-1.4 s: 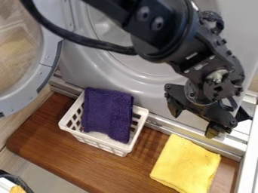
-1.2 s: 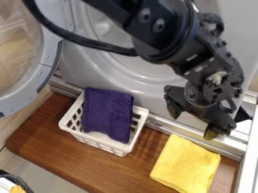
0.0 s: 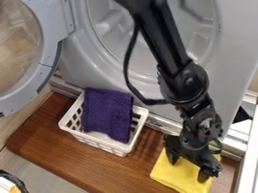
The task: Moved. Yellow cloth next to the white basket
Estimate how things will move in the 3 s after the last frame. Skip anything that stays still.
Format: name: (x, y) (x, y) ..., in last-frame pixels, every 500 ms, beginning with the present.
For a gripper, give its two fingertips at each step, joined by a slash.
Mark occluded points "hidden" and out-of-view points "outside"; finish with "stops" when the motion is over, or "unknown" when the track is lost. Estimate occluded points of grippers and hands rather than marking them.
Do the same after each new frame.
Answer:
yellow cloth: (186, 166) (185, 166) (180, 166) (159, 160) (146, 153) stops
white plastic basket: (104, 124) (104, 124) (104, 124) (101, 123) (94, 119) stops
purple towel: (108, 114) (108, 114) (108, 114) (106, 113) (99, 109) stops
black robot gripper: (173, 164)/(201, 182) (173, 168)/(199, 185) (168, 168)/(194, 184) (147, 161)/(173, 172) (134, 154)/(160, 164) (134, 153)/(161, 162) (140, 143)/(168, 155)

